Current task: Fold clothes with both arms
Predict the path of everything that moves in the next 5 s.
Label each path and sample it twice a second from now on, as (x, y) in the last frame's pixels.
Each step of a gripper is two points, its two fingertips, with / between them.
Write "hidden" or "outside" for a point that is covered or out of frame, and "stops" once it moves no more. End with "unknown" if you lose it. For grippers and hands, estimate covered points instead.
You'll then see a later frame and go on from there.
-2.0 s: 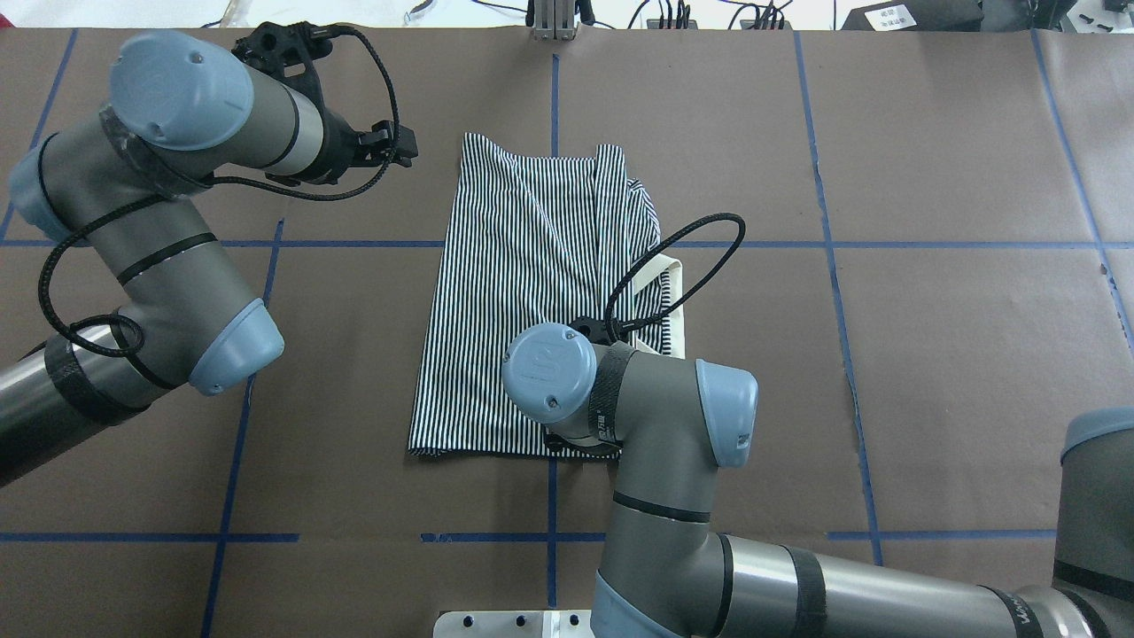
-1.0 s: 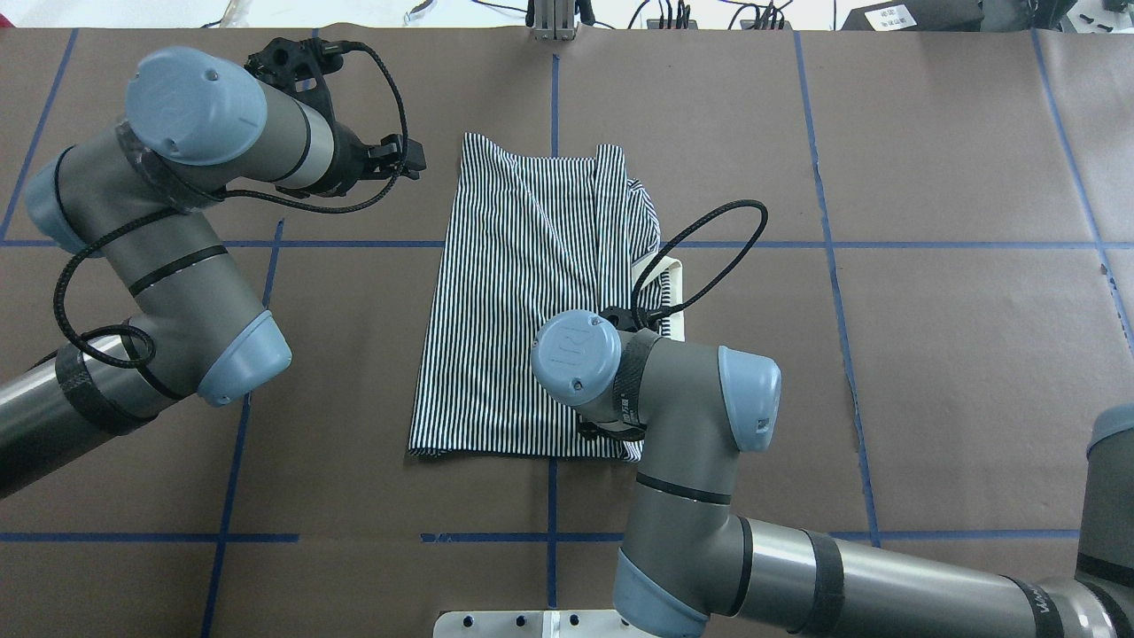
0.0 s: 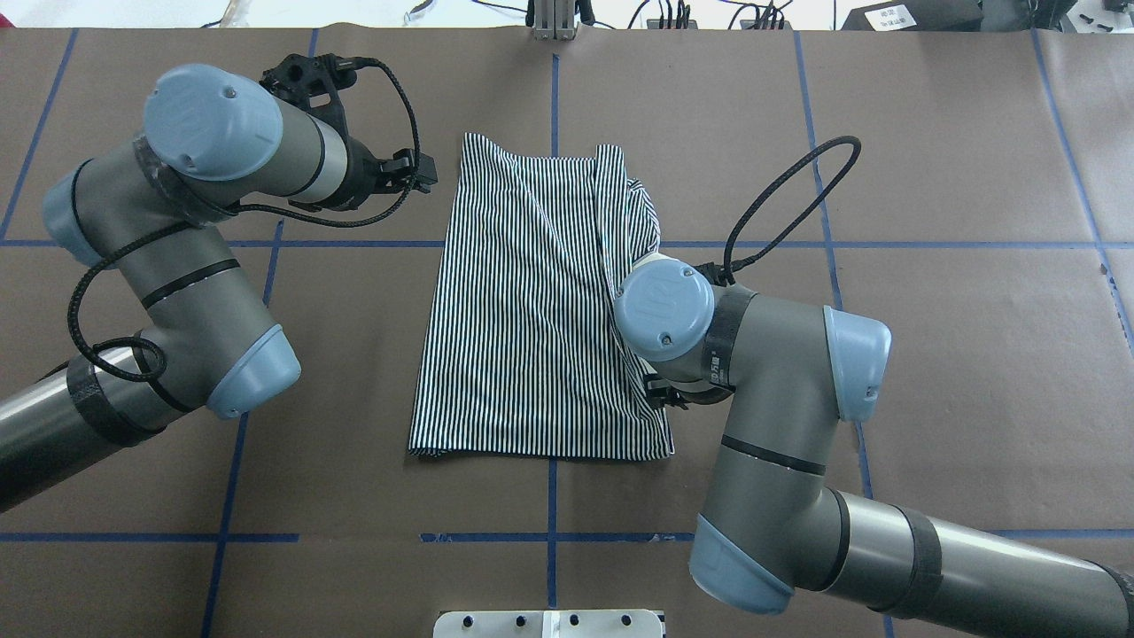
robot's right gripper: (687, 403)/(756, 388) (605, 359)/(671, 342) (604, 360)/(668, 344) (627, 367)/(690, 352) (653, 357)/(717, 342) (712, 343)/(777, 325) (695, 293)/(760, 274) (614, 228)/(676, 212) (594, 228)/(647, 214) (602, 248)/(642, 237) (608, 260)/(632, 253)

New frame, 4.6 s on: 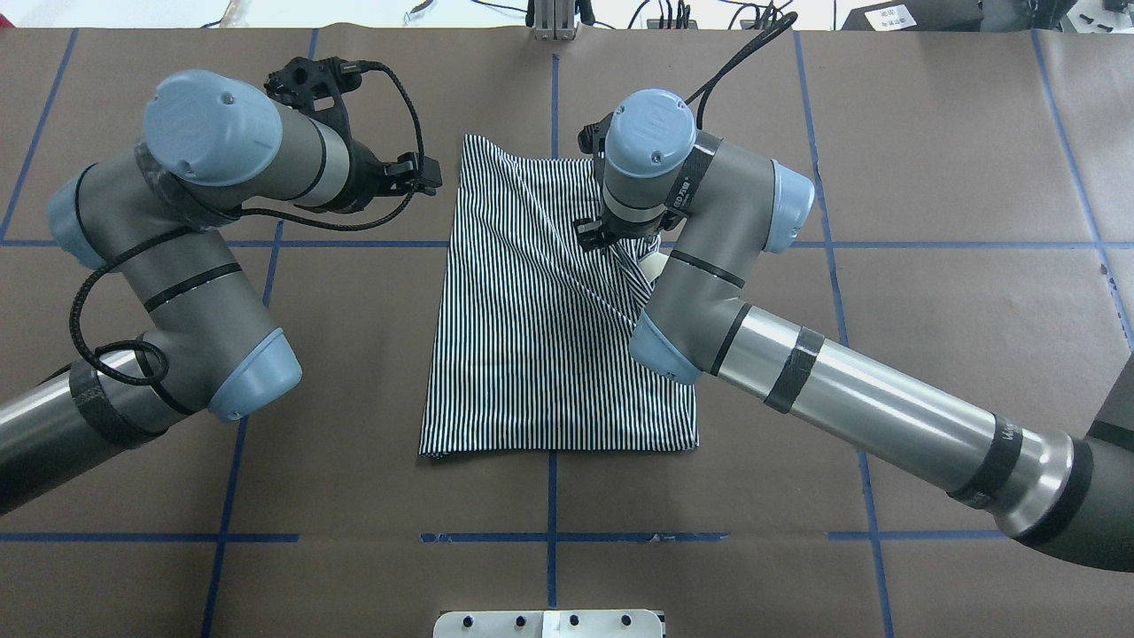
robot's right gripper: (603, 250)/(641, 240) (611, 262)/(629, 257) (613, 263)/(625, 260) (611, 258)/(631, 253) (610, 256)/(624, 252) (618, 254)/(618, 254) (637, 254)/(638, 254) (672, 268)/(672, 268) (689, 262)/(690, 262) (701, 250)/(718, 245) (690, 218)/(744, 197)

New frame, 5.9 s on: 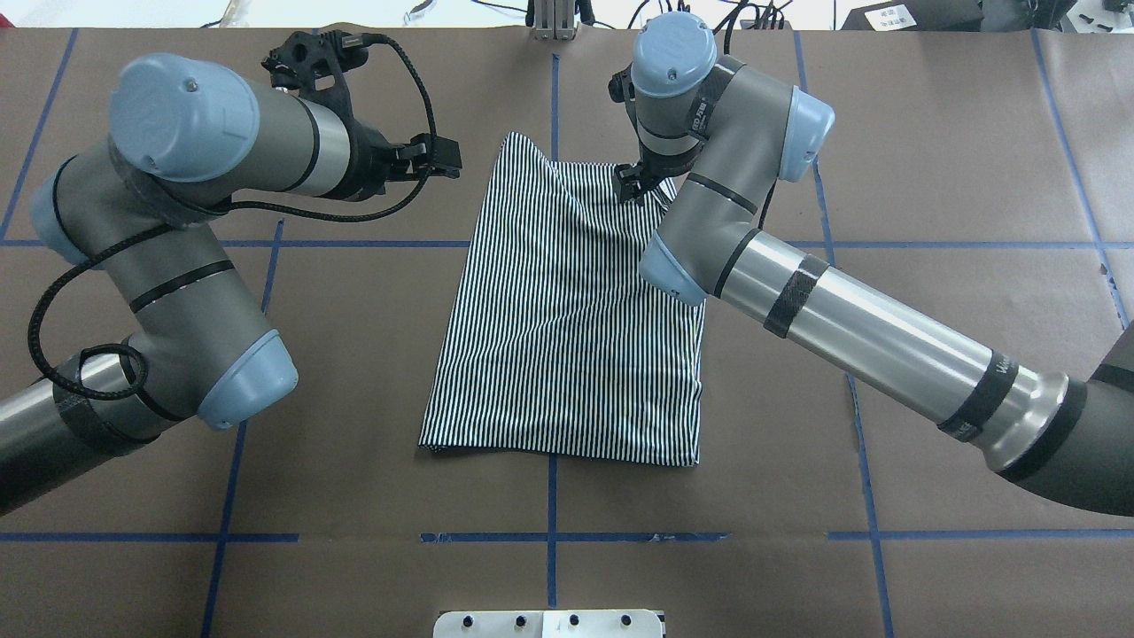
robot's left gripper: (386, 183)/(454, 169) (388, 182)/(455, 168) (391, 180)/(459, 166) (391, 191)/(457, 174) (358, 296)/(419, 262) (394, 415)/(451, 378) (411, 434)/(466, 399) (410, 434)/(464, 401) (410, 436)/(463, 403) (412, 440)/(461, 409) (422, 444)/(451, 427)
robot's right gripper: (642, 206)/(697, 182) (656, 212)/(710, 187) (702, 193)/(756, 166) (729, 163)/(784, 136) (719, 201)/(782, 189) (689, 239)/(758, 243) (680, 245)/(749, 249) stops

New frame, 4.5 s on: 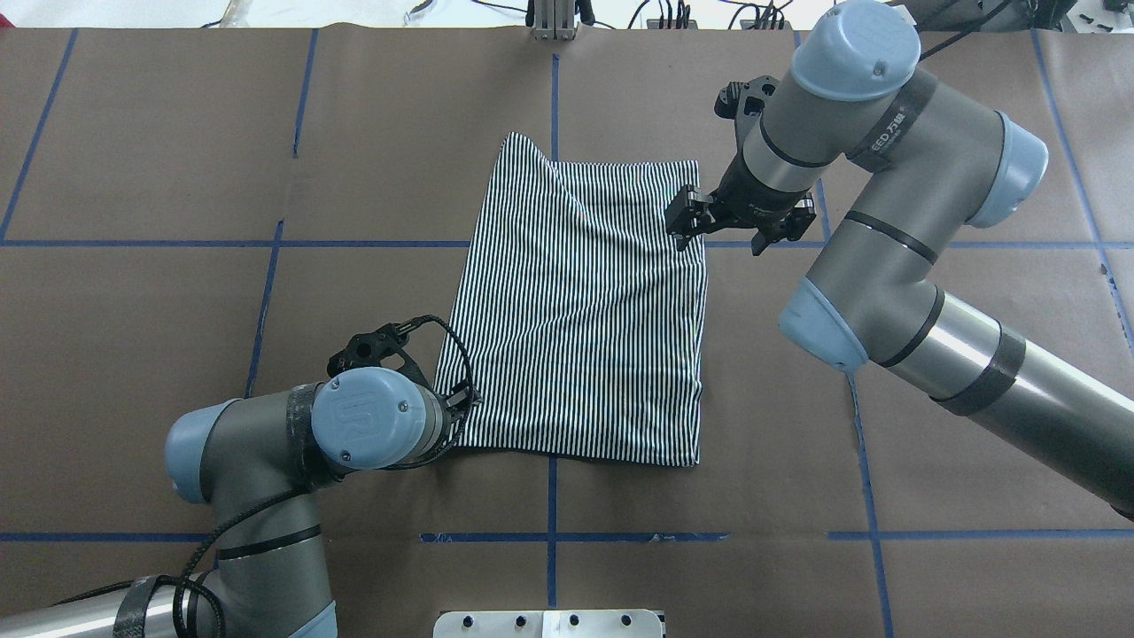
robot's left gripper: (411, 439)/(462, 408) (421, 444)/(452, 425) (435, 442)/(440, 439) (443, 440)/(445, 439) stops
robot's right gripper: (680, 246)/(749, 249) (680, 246)/(749, 249) (681, 245)/(750, 248) (681, 246)/(750, 250) (636, 297)/(703, 319) (599, 378)/(650, 426) (610, 420)/(657, 472) (610, 420)/(657, 471) (618, 417)/(665, 466) (625, 423)/(663, 463) (626, 428)/(656, 460)

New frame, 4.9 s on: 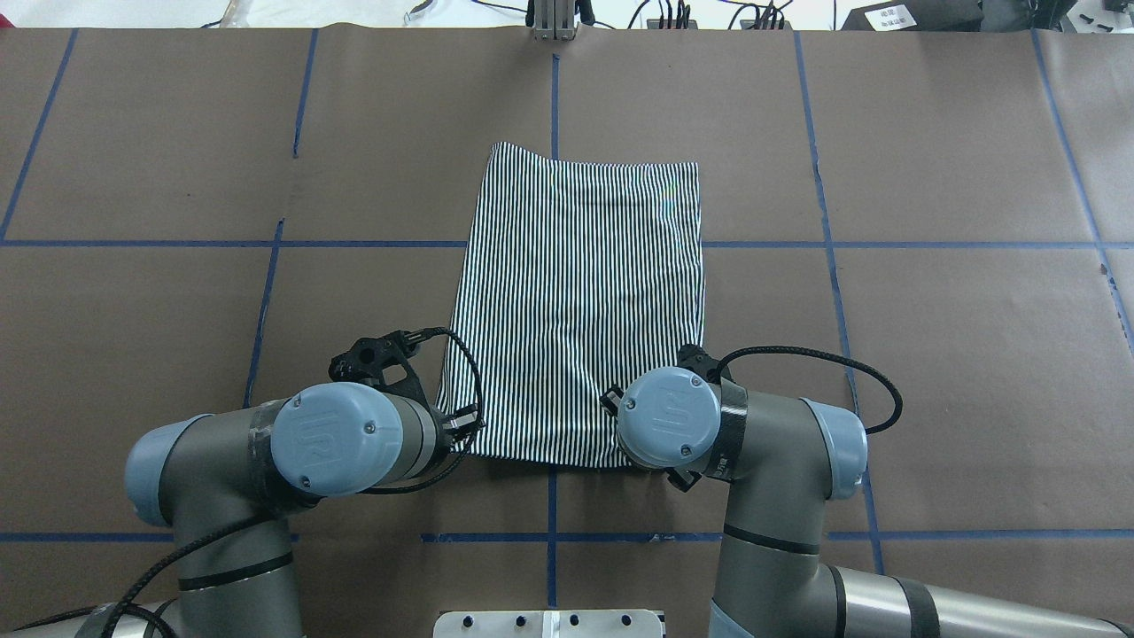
black-and-white striped shirt: (579, 317) (579, 319) (579, 320) (578, 324) (567, 350) (557, 376) (553, 356) (550, 325) (547, 302) (544, 288) (542, 275)
robot's left gripper: (447, 438)/(449, 437) (447, 438)/(449, 437) (448, 439)/(450, 438) (456, 439)/(458, 438) (488, 513)/(490, 512) (477, 544)/(480, 543) (445, 426)/(448, 424) (433, 312)/(435, 311) (446, 297)/(448, 295) (418, 209)/(431, 193) (370, 133)/(413, 86)
robot's right gripper: (626, 427)/(657, 461) (626, 432)/(648, 456) (630, 439)/(634, 443) (630, 434)/(634, 438) (635, 457)/(639, 461) (635, 473)/(640, 477) (621, 373)/(626, 377) (594, 260)/(599, 264) (586, 234)/(590, 238) (586, 192)/(592, 196) (603, 110)/(654, 133)

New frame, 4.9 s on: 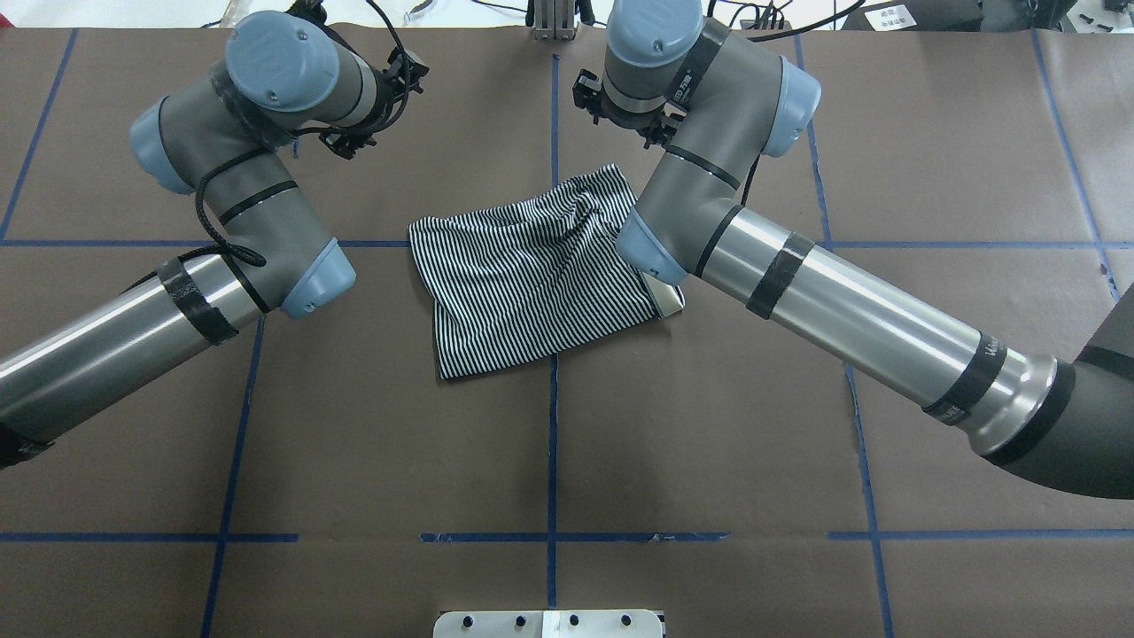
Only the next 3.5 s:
robot's left gripper: (376, 138)/(416, 94) (357, 142)/(407, 100) (281, 153)/(341, 120) (120, 126)/(196, 111) outside outside outside outside
robot's right gripper: (599, 121)/(643, 142) (649, 93)/(710, 114) (772, 121)/(837, 137) (875, 143)/(941, 155) (1123, 181)/outside outside outside outside

